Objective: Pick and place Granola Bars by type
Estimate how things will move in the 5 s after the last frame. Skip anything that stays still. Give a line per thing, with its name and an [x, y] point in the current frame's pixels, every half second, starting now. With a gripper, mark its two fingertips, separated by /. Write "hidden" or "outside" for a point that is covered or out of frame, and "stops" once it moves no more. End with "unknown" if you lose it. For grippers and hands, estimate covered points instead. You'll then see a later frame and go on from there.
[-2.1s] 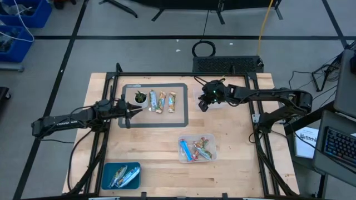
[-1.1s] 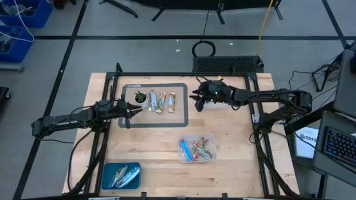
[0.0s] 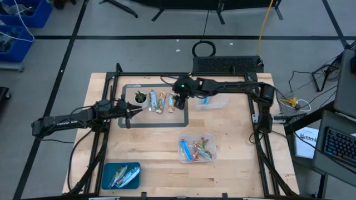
gold and blue granola bar: [172, 102] [172, 102] [172, 102] [172, 102] [172, 102] [172, 103] [172, 103] [173, 103] [173, 104] [173, 103] [185, 99]
robot's right gripper: [174, 97]/[175, 92] [171, 102]/[171, 102] [177, 108]/[177, 108] [179, 108]/[179, 108] [176, 115]/[175, 110] [177, 108]/[177, 102] [178, 109]/[179, 104] [178, 106]/[178, 106] [175, 108]/[175, 108] [174, 104]/[174, 104] [184, 100]/[184, 100]

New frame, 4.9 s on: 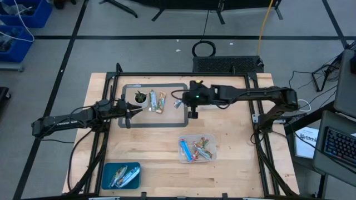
gold and blue granola bar: [181, 99] [197, 96] [204, 92] [210, 91] [212, 96] [212, 97] [212, 99] stops
robot's right gripper: [182, 100]/[182, 100] [195, 97]/[195, 97] [204, 90]/[204, 90] [209, 89]/[209, 89] [212, 95]/[212, 95] [211, 98]/[211, 97] [210, 98]/[212, 96] [210, 94]/[212, 91] [217, 98]/[219, 94] [223, 98]/[225, 95] [223, 98]/[225, 95]

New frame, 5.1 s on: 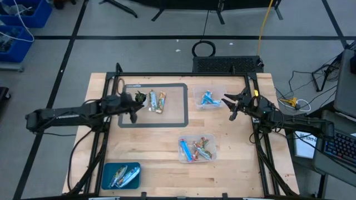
silver and blue granola bar: [152, 101] [152, 101] [152, 101] [152, 101] [153, 101] [153, 97] [157, 93] [166, 95] [176, 98] [185, 101] [186, 103]
robot's left gripper: [143, 103]/[144, 105] [150, 93]/[152, 94] [151, 88]/[156, 91] [148, 90]/[153, 93] [149, 92]/[153, 95] [152, 89]/[152, 90] [152, 80]/[152, 80] [169, 87]/[169, 87] [177, 93]/[177, 93] [184, 93]/[184, 93] [184, 94]/[184, 94]
robot's right gripper: [223, 98]/[225, 95] [223, 98]/[225, 95] [223, 98]/[225, 95] [223, 98]/[225, 95] [223, 98]/[225, 95] [223, 98]/[225, 95] [223, 98]/[225, 95] [223, 98]/[225, 95] [225, 96]/[226, 93] [219, 99]/[220, 96] [198, 104]/[199, 100]

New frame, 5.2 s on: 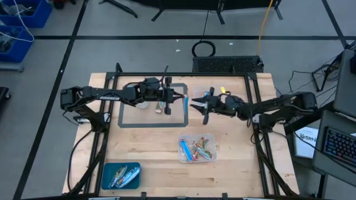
silver and blue granola bar: [186, 104] [185, 105] [186, 106] [186, 106] [186, 106] [186, 106] [186, 106] [187, 106] [189, 105] [194, 104] [199, 103]
robot's left gripper: [184, 95]/[184, 95] [184, 98]/[184, 98] [185, 99]/[185, 99] [185, 98]/[185, 98] [185, 99]/[185, 99] [185, 99]/[185, 99] [185, 99]/[185, 99] [185, 99]/[185, 99] [181, 90]/[181, 93] [168, 97]/[168, 100] [152, 100]/[152, 103]
robot's right gripper: [191, 103]/[192, 99] [189, 101]/[191, 94] [189, 100]/[191, 93] [188, 103]/[189, 96] [184, 102]/[186, 95] [185, 103]/[187, 97] [185, 102]/[186, 98] [186, 100]/[186, 99] [188, 100]/[188, 99] [194, 97]/[194, 96] [199, 96]/[199, 95]

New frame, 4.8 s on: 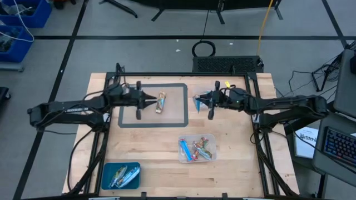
silver and blue granola bar: [197, 103] [202, 101] [208, 99] [210, 97] [211, 97] [212, 95] [213, 93] [213, 92] [212, 89] [214, 85] [215, 81]
robot's left gripper: [157, 98]/[158, 101] [147, 101]/[147, 104] [143, 102]/[143, 104] [141, 99]/[141, 102] stops
robot's right gripper: [196, 97]/[197, 96] [205, 93]/[206, 92] [211, 92]/[212, 91] [212, 89]/[213, 89] [212, 89]/[213, 89] [213, 88]/[213, 87] [214, 85]/[214, 84] [216, 83]/[216, 82] [215, 84]/[217, 82] [207, 91]/[209, 87] [218, 79]/[223, 76]

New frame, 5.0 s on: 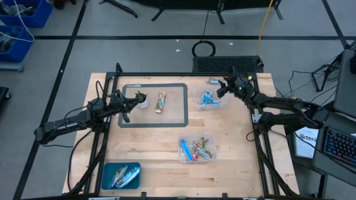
robot's right gripper: [218, 79]/[223, 76] [225, 79]/[230, 78] [222, 81]/[226, 80] [222, 81]/[225, 80] [225, 79]/[229, 78] [226, 78]/[230, 77] [225, 78]/[229, 77] [222, 79]/[226, 78] [222, 80]/[222, 80] [220, 74]/[220, 74] [216, 74]/[216, 74]

